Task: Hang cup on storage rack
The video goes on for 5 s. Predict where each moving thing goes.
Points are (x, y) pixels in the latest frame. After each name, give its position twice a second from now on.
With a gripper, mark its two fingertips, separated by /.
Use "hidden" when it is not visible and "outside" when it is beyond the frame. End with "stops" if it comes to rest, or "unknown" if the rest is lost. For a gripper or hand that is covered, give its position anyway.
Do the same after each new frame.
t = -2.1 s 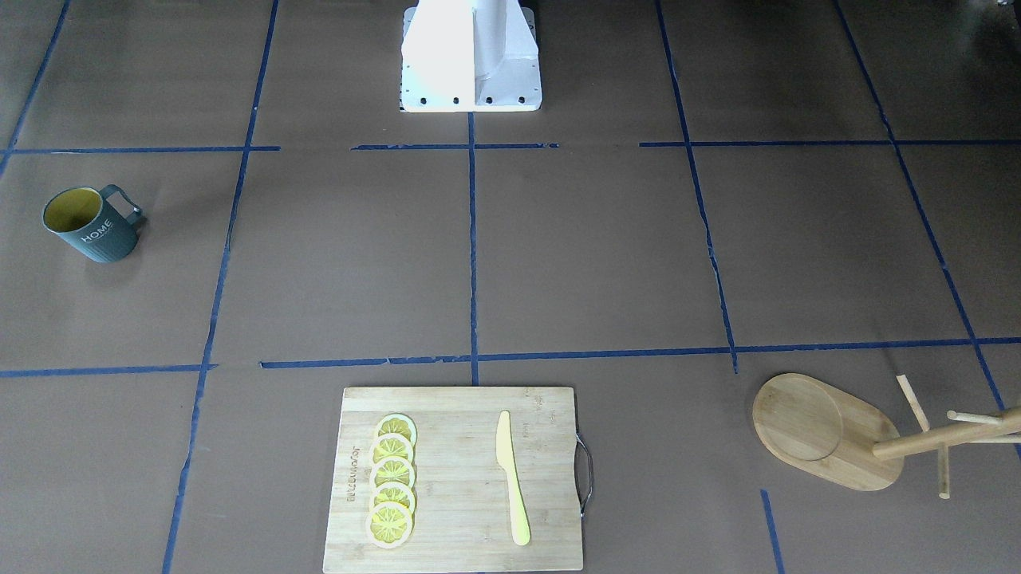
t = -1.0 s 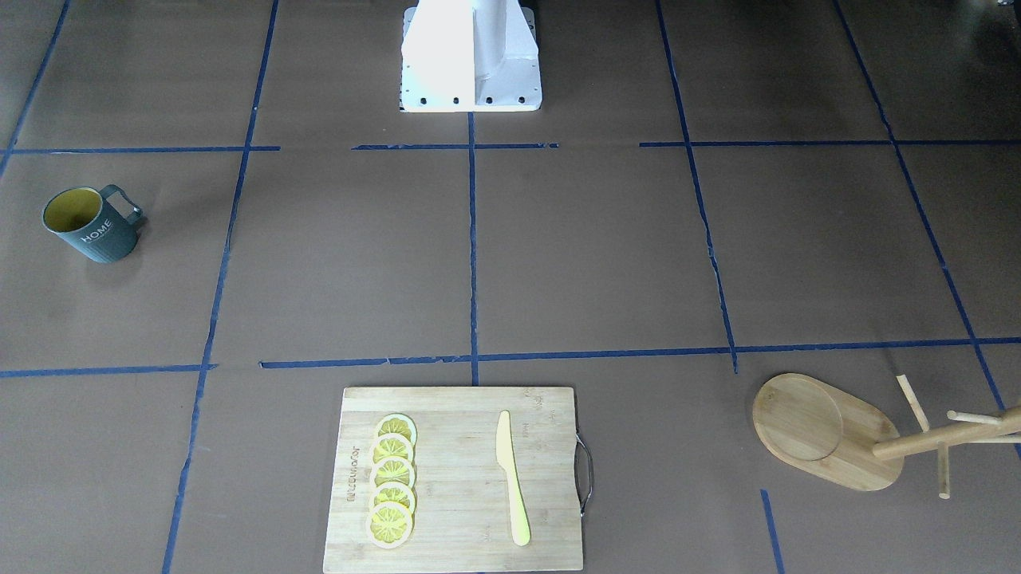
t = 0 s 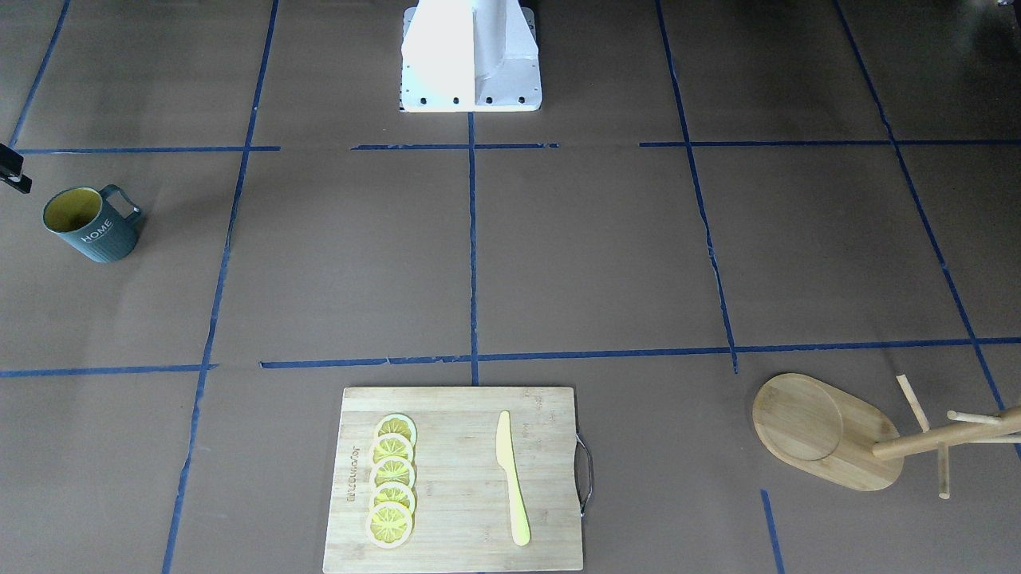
blue mug with yellow interior: (94, 225) (94, 225) (106, 224) (126, 223) (155, 221) (317, 214) (401, 221) (460, 228) (464, 233) stops
robot's left gripper: outside outside outside outside outside outside outside outside/(1015, 159) outside/(1012, 160) outside/(1009, 161) outside/(1000, 163)
robot's right gripper: (30, 189)/outside (62, 208)/(10, 207) (72, 214)/(27, 213) (58, 215)/(54, 214) (117, 215)/(114, 215) (284, 204)/(281, 204) (407, 201)/(404, 200) (436, 211)/(433, 210) (439, 216)/(436, 215) (442, 219)/(440, 218) (450, 222)/(440, 218)

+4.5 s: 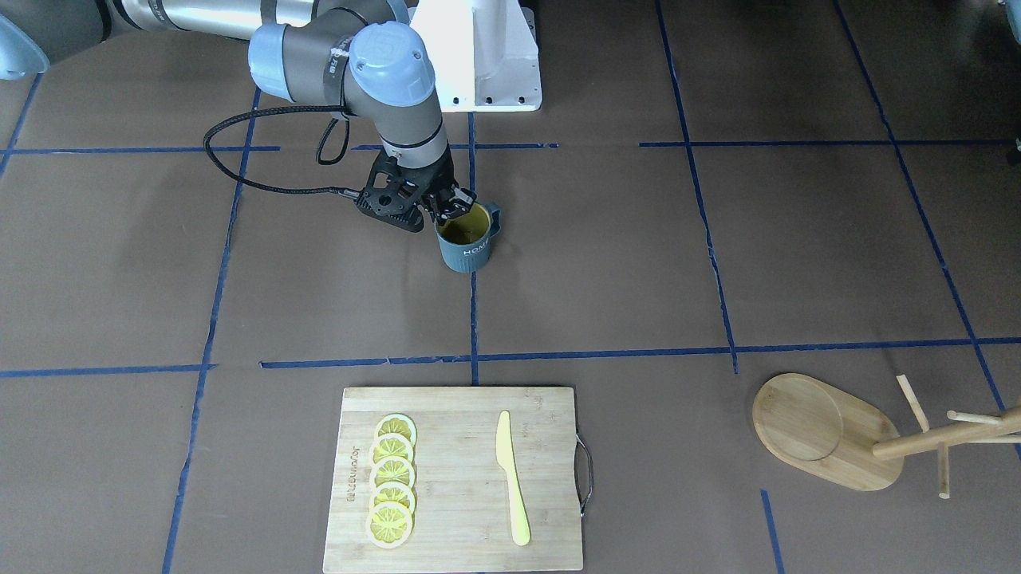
robot's left gripper: outside/(1009, 161) outside/(1000, 163) (1015, 197)/(952, 172) (876, 215)/(819, 178) (679, 210)/(636, 163) (575, 214)/(537, 171) (525, 229)/(486, 190) (514, 223)/(479, 189) (513, 232)/(480, 202) (507, 232)/(482, 209) (499, 225)/(485, 213)
robot's right gripper: (442, 219)/(440, 218) (450, 222)/(440, 218) (454, 210)/(406, 195) (386, 203)/(334, 185) (344, 215)/(292, 195) (326, 222)/(274, 201) (324, 221)/(273, 200) (317, 222)/(266, 201) (280, 233)/(231, 208) (246, 241)/(197, 215) (244, 242)/(196, 216)

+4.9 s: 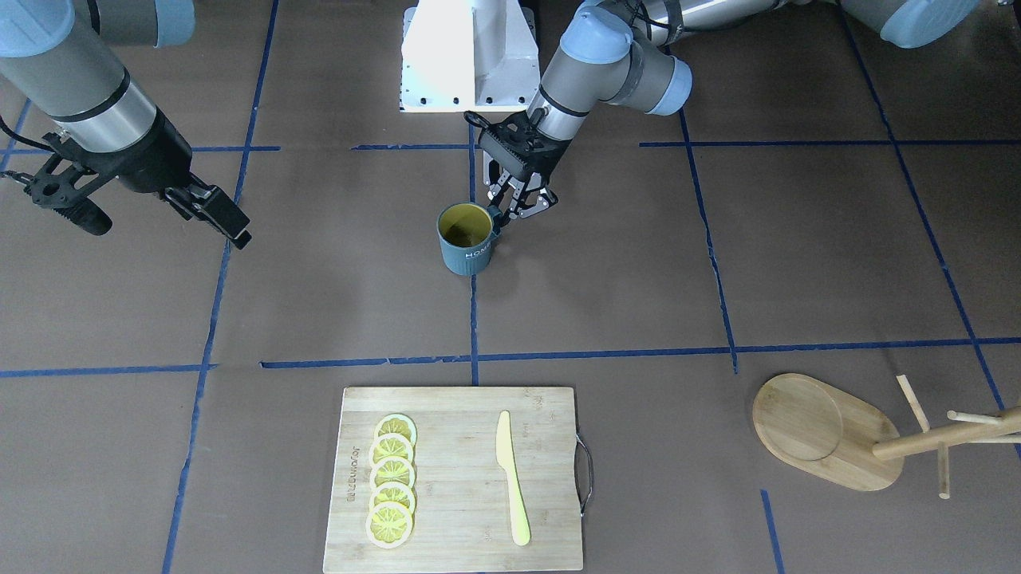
blue mug with yellow interior: (467, 239) (495, 261) (523, 283) (554, 302) (589, 319) (624, 335) (673, 344) (729, 349) (786, 372) (844, 402) (872, 400)
robot's left gripper: (500, 226)/(485, 212) (495, 220)/(486, 212) (531, 249)/(520, 242) (584, 280)/(571, 273) (611, 286)/(598, 280) (627, 299)/(617, 293) (665, 301)/(658, 296) (709, 303)/(708, 299) (770, 315)/(776, 311) (804, 348)/(815, 345) (841, 355)/(855, 352)
robot's right gripper: (244, 242)/(196, 216) (244, 242)/(195, 216) (226, 236)/(179, 210) (216, 230)/(169, 203) stops

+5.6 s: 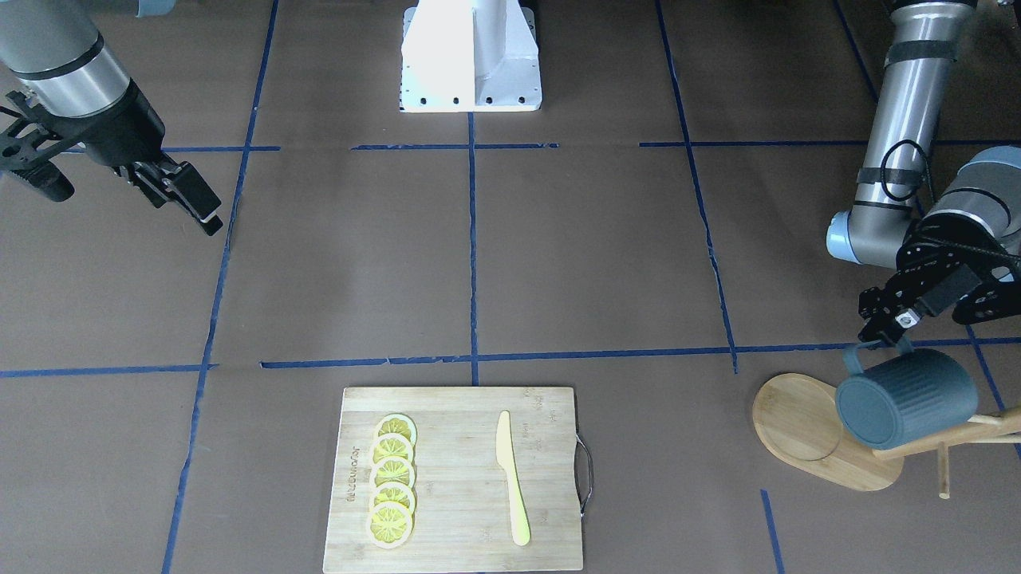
blue mug with yellow interior: (906, 397) (913, 401) (919, 405) (926, 399) (932, 394) (933, 403) (934, 411) stops
robot's left gripper: (866, 346)/(881, 343) (872, 339)/(888, 336) (880, 353)/(896, 351) (889, 347)/(905, 345) (893, 345)/(909, 343) (895, 350)/(911, 348) (890, 353)/(917, 350) (876, 349)/(947, 340) (898, 345)/(974, 334) (967, 353)/outside outside

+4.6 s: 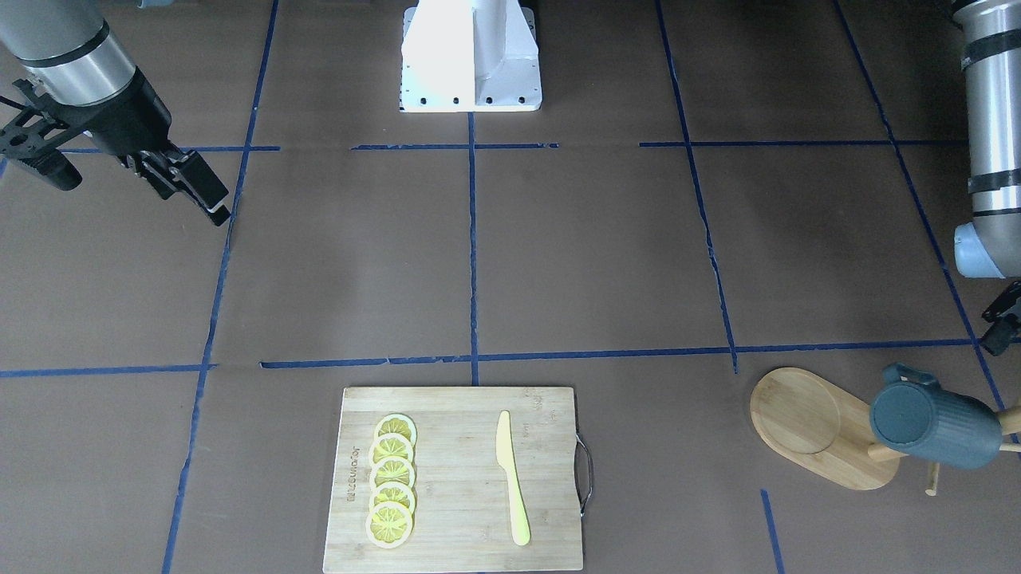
robot's left gripper: (988, 352)/outside outside outside outside outside outside outside outside outside/(1003, 128) outside/(1012, 139) outside
robot's right gripper: (222, 220)/(173, 196) (222, 220)/(173, 196) (210, 223)/(160, 200) (206, 224)/(155, 201) (176, 230)/(119, 210) (88, 236)/(17, 221) outside outside outside outside outside

